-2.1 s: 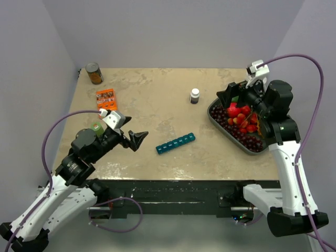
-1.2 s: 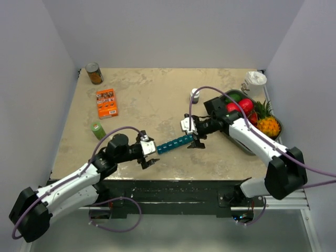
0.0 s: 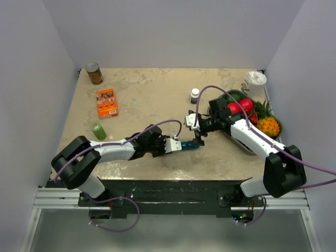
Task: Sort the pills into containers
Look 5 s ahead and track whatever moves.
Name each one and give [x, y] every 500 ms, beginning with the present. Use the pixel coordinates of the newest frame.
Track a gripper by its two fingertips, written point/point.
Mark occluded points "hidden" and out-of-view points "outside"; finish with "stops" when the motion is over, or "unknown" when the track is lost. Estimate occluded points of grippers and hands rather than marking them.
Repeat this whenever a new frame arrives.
teal weekly pill organizer: [178, 146] [180, 146] [183, 146] [185, 145] [184, 144] [183, 144] [181, 143] [179, 143] [180, 144] [177, 140] [175, 139]
robot's left gripper: [166, 145]/[166, 151] [167, 144]/[167, 151] [168, 146]/[169, 153] [170, 144]/[171, 151] [169, 144]/[170, 151] [168, 143]/[169, 150] [166, 142]/[167, 149] [165, 143]/[166, 151] [165, 143]/[166, 150] [164, 138]/[166, 146] [155, 120]/[165, 136]
robot's right gripper: [187, 143]/[184, 124] [185, 148]/[182, 131] [179, 153]/[176, 136] [177, 153]/[174, 139] [176, 151]/[174, 141] [174, 148]/[172, 141] [172, 146]/[171, 139] [171, 136]/[172, 130] [171, 137]/[175, 127] [189, 117]/[196, 105] [194, 109]/[205, 99]

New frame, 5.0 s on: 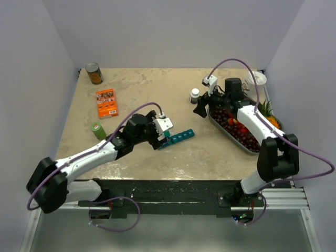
white-capped pill bottle: [194, 96] [194, 96] [194, 96] [193, 99] [182, 109] [163, 122] [161, 123] [161, 123] [161, 123] [161, 123] [165, 121]
robot's left gripper: [157, 121]/[166, 138] [135, 118]/[150, 130] [135, 121]/[149, 133] [135, 121]/[149, 133] [135, 119]/[150, 132] [134, 118]/[149, 131] [141, 122]/[155, 135] [151, 114]/[164, 122] [154, 117]/[164, 122] [157, 117]/[164, 121] [156, 111]/[163, 114]
robot's right gripper: [194, 111]/[204, 101] [189, 97]/[201, 89] [190, 96]/[202, 88] [192, 94]/[197, 90] [173, 121]/[174, 115] [162, 124]/[164, 118] [165, 123]/[170, 108] [184, 116]/[192, 103] [183, 116]/[190, 103] [183, 116]/[190, 103] [184, 121]/[188, 107]

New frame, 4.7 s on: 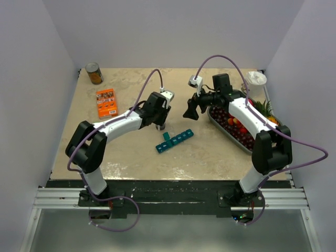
white-capped pill bottle: [161, 123] [168, 119] [174, 124] [175, 126] [173, 128] [171, 134] [170, 142] stops
robot's left gripper: [158, 117]/[164, 120] [159, 108]/[165, 110] [167, 119]/[172, 120] [167, 121]/[172, 122] [161, 118]/[170, 121] [152, 116]/[161, 134] [161, 131]/[162, 149] [164, 138]/[164, 149] [165, 138]/[166, 145] [163, 133]/[166, 145] [165, 137]/[166, 142]
robot's right gripper: [184, 116]/[190, 103] [183, 125]/[185, 111] [175, 136]/[172, 120] [172, 135]/[170, 125] [172, 135]/[169, 126] [174, 140]/[171, 131] [172, 150]/[167, 141] stops

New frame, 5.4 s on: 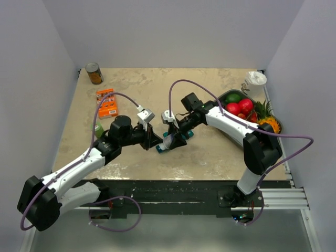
white-capped pill bottle: [168, 142] [169, 138] [171, 130] [171, 130] [171, 130] [170, 130] [170, 132] [169, 136] stops
robot's left gripper: [162, 140]/[163, 140] [150, 131]/[160, 141] [157, 130]/[163, 136] [160, 131]/[165, 135] [164, 133]/[167, 135] [163, 129]/[167, 132] [163, 131]/[167, 134] [162, 134]/[166, 137] [152, 120]/[162, 131] [153, 129]/[159, 148] [161, 129]/[164, 143]
robot's right gripper: [170, 148]/[167, 139] [171, 143]/[168, 134] [172, 137]/[168, 128] [171, 137]/[167, 129] [171, 138]/[167, 130] [170, 146]/[166, 133] [171, 146]/[167, 133] [170, 144]/[167, 135] [169, 145]/[166, 135] stops

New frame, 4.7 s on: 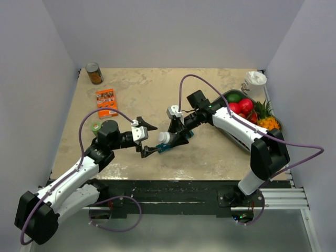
robot's left gripper: [157, 129]/[161, 147] [163, 133]/[164, 141] [161, 131]/[164, 137] [157, 134]/[164, 133] [149, 125]/[158, 139] [155, 133]/[159, 151] [163, 134]/[164, 147] [162, 133]/[165, 140] [159, 136]/[165, 135] [152, 136]/[163, 144] [142, 128]/[152, 147]

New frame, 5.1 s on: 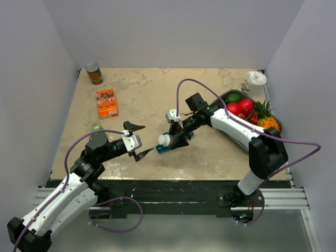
robot's left gripper: [145, 127]/[154, 147] [156, 129]/[160, 150] [163, 133]/[165, 146] [163, 135]/[165, 143] [159, 137]/[164, 135] [160, 140]/[164, 135] [158, 139]/[162, 134] [162, 141]/[170, 136] [148, 135]/[157, 147] [154, 126]/[159, 146] [162, 128]/[163, 139]

